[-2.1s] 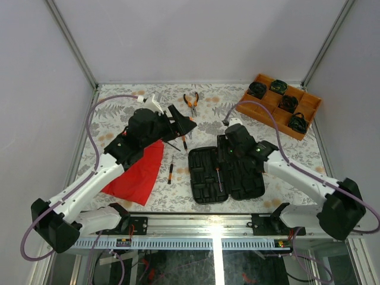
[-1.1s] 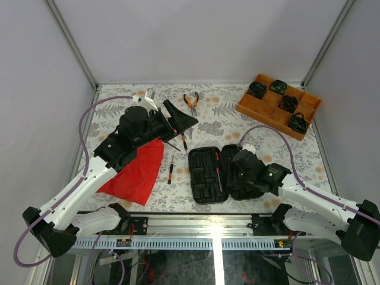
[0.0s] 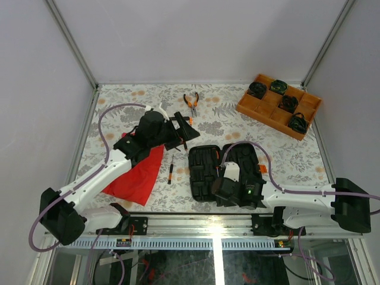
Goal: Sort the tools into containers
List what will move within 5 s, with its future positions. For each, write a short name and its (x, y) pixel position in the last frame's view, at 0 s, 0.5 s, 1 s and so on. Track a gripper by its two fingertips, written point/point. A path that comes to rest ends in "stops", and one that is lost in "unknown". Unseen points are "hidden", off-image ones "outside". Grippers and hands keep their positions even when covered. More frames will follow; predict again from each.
black tool case: (226, 172) (226, 172) (226, 172) (226, 172) (223, 171) (220, 170) (218, 170) (218, 170) (221, 170) stops
robot's left gripper: (185, 140)/(198, 133) (196, 150)/(210, 146) (196, 151)/(210, 147) (196, 153)/(210, 149) (195, 156)/(208, 153) (198, 159)/(208, 156) (203, 158)/(208, 157) (202, 157)/(206, 156) (206, 157)/(209, 155) stops
robot's right gripper: (217, 199)/(226, 198) (224, 185)/(231, 184) (226, 182)/(235, 181) (224, 182)/(229, 181) (221, 181)/(226, 179) (220, 181)/(225, 179) (219, 180)/(224, 178) (219, 180)/(224, 179) (222, 178)/(227, 177) (222, 181)/(225, 180) (220, 182)/(226, 180)

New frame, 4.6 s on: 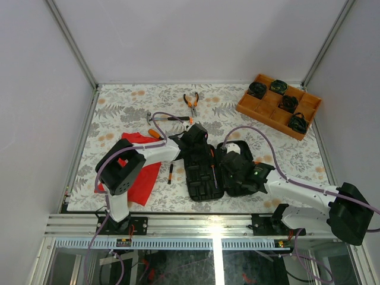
robot's right gripper: (221, 181)/(225, 180) (221, 181)/(226, 180) (221, 179)/(225, 177) (220, 172)/(229, 169) (218, 179)/(223, 178) (219, 180)/(221, 179) (219, 181)/(220, 180) (218, 182)/(219, 182) (217, 183)/(217, 183) (216, 182)/(218, 182) (216, 179)/(217, 179)

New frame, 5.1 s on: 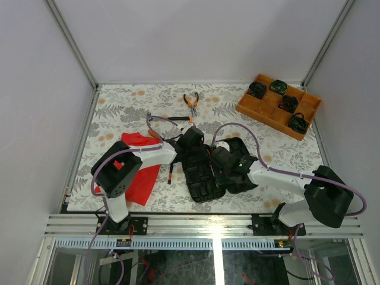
black tool case: (219, 169) (220, 169) (220, 169) (220, 169) (221, 170) (221, 172) (221, 172) (223, 170) (227, 169) stops
slim silver-shafted screwdriver: (212, 168) (212, 168) (212, 168) (213, 168) (213, 169) (214, 171) (214, 171) (216, 170) (219, 168) stops
robot's left gripper: (204, 157)/(207, 156) (204, 157)/(207, 156) (205, 157)/(208, 156) (206, 159)/(209, 157) (207, 158)/(209, 157) (201, 158)/(209, 156) (172, 147)/(182, 144) (161, 158)/(172, 155) (165, 149)/(176, 145) (174, 132)/(185, 129) (157, 142)/(167, 138)
robot's right gripper: (216, 179)/(217, 179) (216, 180)/(216, 180) (216, 181)/(216, 181) (216, 182)/(216, 182) (216, 181)/(216, 181) (219, 171)/(226, 169) (223, 164)/(233, 162) (218, 167)/(226, 165) (224, 163)/(230, 162) (229, 150)/(239, 148) (231, 157)/(242, 155)

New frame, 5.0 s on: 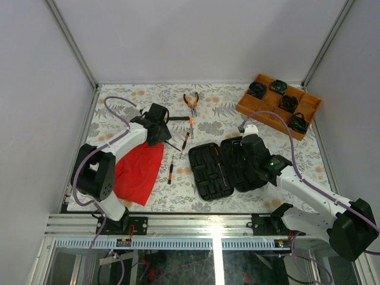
large orange-handled screwdriver: (163, 140) (163, 140) (162, 140) (161, 140) (162, 141) (161, 143) (165, 134) (178, 143) (188, 161) (191, 166) (200, 158)
robot's left gripper: (156, 142)/(166, 138) (150, 132)/(159, 126) (149, 130)/(158, 125) (150, 129)/(157, 124) (147, 135)/(154, 131) (149, 136)/(153, 133) (152, 119)/(156, 117) (174, 132)/(178, 131) (183, 147)/(187, 146) (187, 149)/(191, 148) (183, 145)/(192, 144)
robot's right gripper: (231, 157)/(242, 155) (231, 159)/(241, 157) (230, 159)/(241, 158) (230, 159)/(241, 158) (230, 159)/(241, 158) (230, 160)/(241, 159) (232, 158)/(243, 156) (218, 155)/(229, 152) (190, 167)/(198, 163) (186, 167)/(188, 166) (194, 160)/(195, 160)

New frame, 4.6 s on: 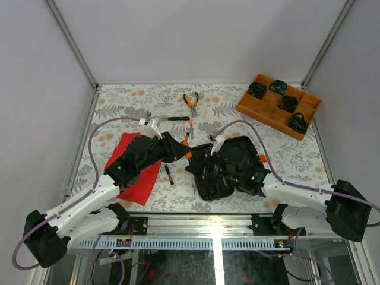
large orange-handled screwdriver: (191, 166) (203, 156) (205, 163) (204, 173) (206, 173) (205, 170) (205, 167) (200, 156) (195, 144) (187, 135) (182, 133)
robot's left gripper: (187, 149)/(191, 148) (179, 141)/(189, 140) (172, 145)/(185, 144) (182, 155)/(196, 159) (189, 169)/(200, 175) (194, 184)/(200, 188) (197, 184)/(200, 186) (195, 176)/(199, 177) (191, 165)/(195, 166) (187, 156)/(190, 157) (182, 153)/(186, 153)
robot's right gripper: (186, 167)/(187, 166) (199, 154)/(200, 154) (200, 164)/(201, 163) (203, 171)/(202, 170) (205, 170)/(204, 169) (204, 166)/(203, 165) (207, 167)/(205, 162) (216, 168)/(216, 151) (209, 157)/(221, 144) (207, 153)/(225, 146) (194, 160)/(211, 154)

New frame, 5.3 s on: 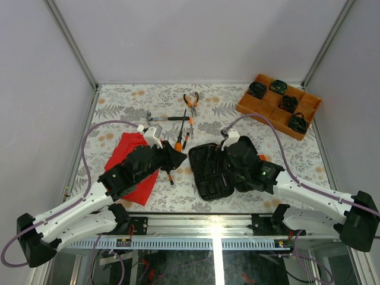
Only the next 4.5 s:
large orange-handled screwdriver: (180, 134) (181, 135) (184, 134) (186, 135) (187, 137) (190, 139) (194, 142) (202, 147) (211, 154) (213, 163)
robot's left gripper: (181, 155)/(186, 155) (180, 155)/(184, 156) (183, 155)/(187, 156) (183, 156)/(188, 157) (186, 158)/(190, 159) (189, 161)/(193, 162) (190, 161)/(194, 163) (188, 161)/(195, 163) (180, 156)/(192, 159) (176, 158)/(188, 159)
robot's right gripper: (196, 163)/(213, 160) (200, 160)/(217, 157) (201, 160)/(218, 158) (198, 161)/(214, 159) (191, 146)/(201, 145) (184, 148)/(187, 148) (184, 149)/(186, 149) (196, 152)/(200, 152) (212, 159)/(216, 158) (210, 171)/(214, 169)

